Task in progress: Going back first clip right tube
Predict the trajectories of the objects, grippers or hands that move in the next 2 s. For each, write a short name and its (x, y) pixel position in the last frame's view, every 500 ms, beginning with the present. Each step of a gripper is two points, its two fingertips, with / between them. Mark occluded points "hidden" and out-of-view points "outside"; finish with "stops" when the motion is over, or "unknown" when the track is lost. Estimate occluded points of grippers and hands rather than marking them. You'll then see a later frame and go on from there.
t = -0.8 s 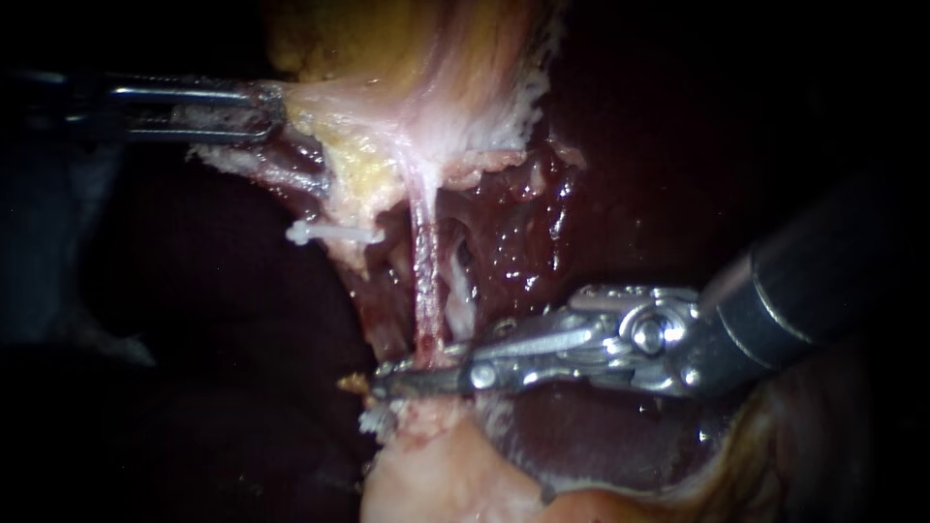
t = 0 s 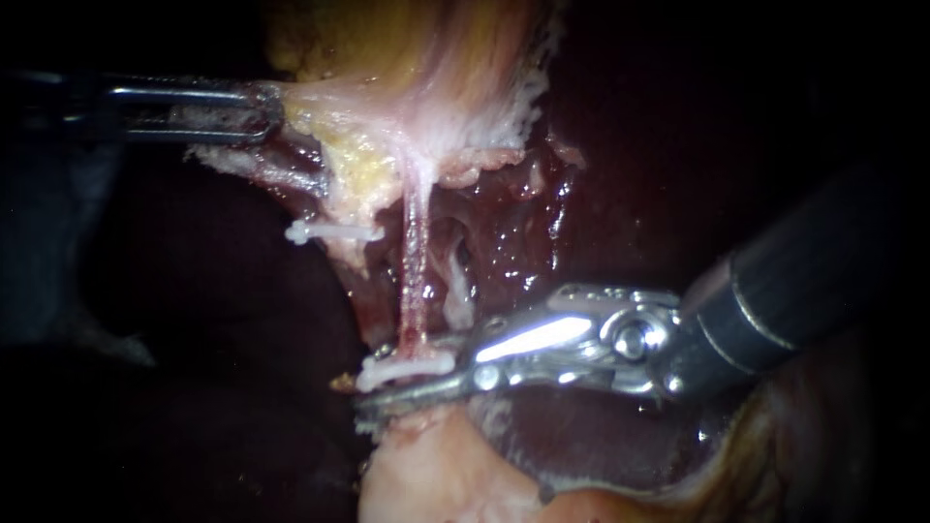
white surgical clip: (405, 368) (413, 358) (417, 352) (423, 352) (430, 350)
yellow gallbladder with ducts: (401, 105) (400, 105) (400, 105) (410, 107) (428, 110)
left gripper: (280, 93)/(276, 125) (278, 94)/(273, 127) (276, 94)/(272, 128) (301, 107)/(295, 141) (344, 123)/(338, 157)
right gripper: (373, 352)/(356, 408) (462, 299)/(450, 376) (540, 262)/(533, 353) (558, 261)/(552, 354) (558, 263)/(554, 356)

